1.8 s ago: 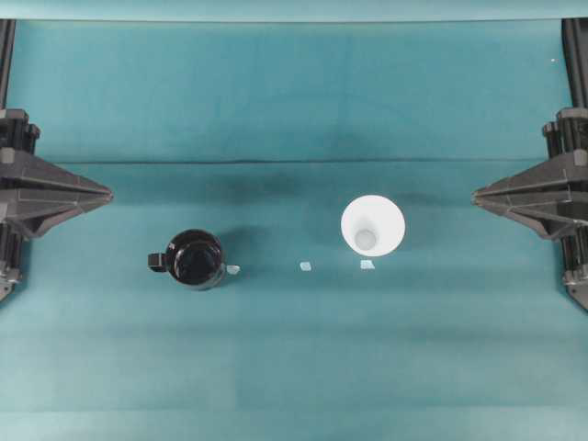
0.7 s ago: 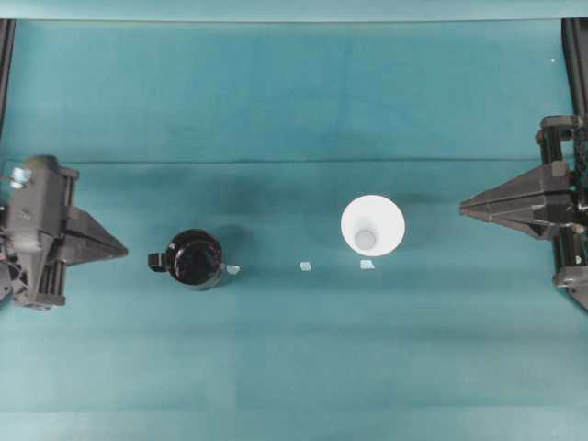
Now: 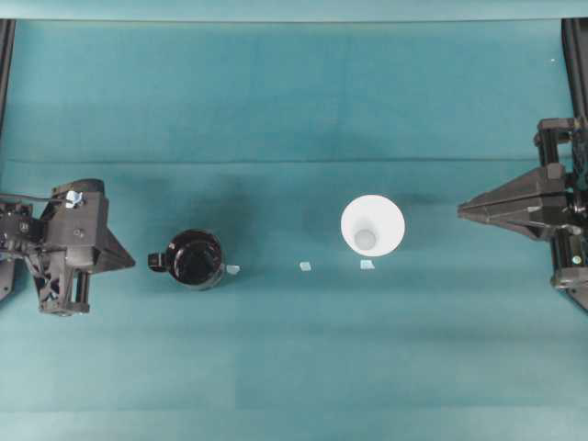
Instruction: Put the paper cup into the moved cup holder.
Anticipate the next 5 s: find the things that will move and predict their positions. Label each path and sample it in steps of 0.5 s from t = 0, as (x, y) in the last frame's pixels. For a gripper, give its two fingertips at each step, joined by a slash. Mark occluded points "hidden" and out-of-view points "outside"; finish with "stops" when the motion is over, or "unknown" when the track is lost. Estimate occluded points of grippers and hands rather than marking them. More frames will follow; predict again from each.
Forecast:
black cup holder with handle: (192, 260) (192, 260) (192, 260) (192, 260) (192, 260) (193, 259) (202, 256) (250, 243) (295, 245) (302, 250) (303, 254)
robot's left gripper: (134, 261)/(134, 263) (137, 234)/(138, 290) (146, 235)/(145, 289) (165, 239)/(165, 293) (166, 236)/(167, 288) (168, 242)/(169, 274) (174, 252)/(174, 265) (220, 238)/(219, 251) (276, 242)/(276, 256) (275, 249)/(275, 262) (278, 250)/(278, 263)

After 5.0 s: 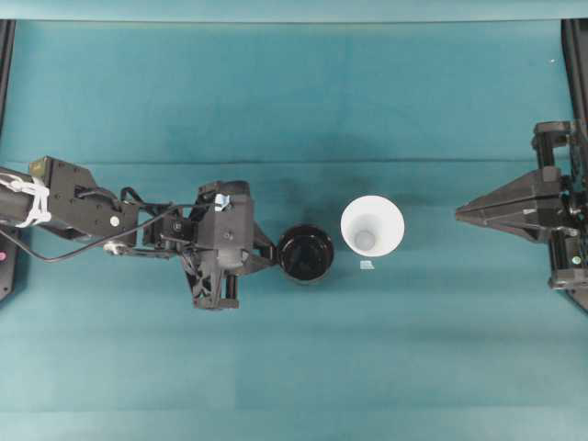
white paper cup: (372, 225) (372, 225) (372, 225) (372, 225) (372, 225) (372, 225) (372, 225) (372, 225) (377, 215) (369, 208) (313, 224)
robot's left gripper: (278, 250)/(278, 263) (279, 242)/(278, 271) (279, 230)/(277, 283) (250, 225)/(247, 280) (229, 219)/(226, 276) (224, 218)/(221, 276) stops
robot's right gripper: (466, 212)/(465, 211) (462, 213)/(462, 212) (461, 217)/(461, 215) (443, 213)/(444, 211) (420, 218)/(429, 182) (400, 216)/(419, 168) (368, 214)/(390, 171) (372, 223)/(393, 182) (383, 208)/(384, 208) (378, 177)/(379, 176) (315, 199)/(316, 198)

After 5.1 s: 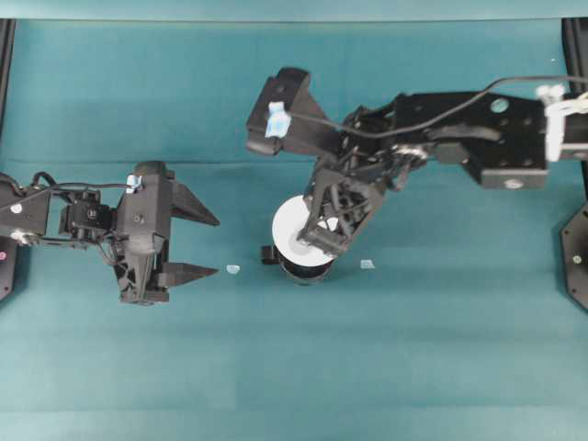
white paper cup: (307, 231) (307, 243) (307, 247) stops
robot's right gripper: (312, 204)/(312, 203) (309, 223)/(310, 222) (309, 224)/(309, 223) (311, 225)/(311, 224) (300, 252)/(321, 203) (299, 253)/(320, 204) (298, 252)/(319, 202) (304, 251)/(324, 198) (327, 240)/(346, 184) stops

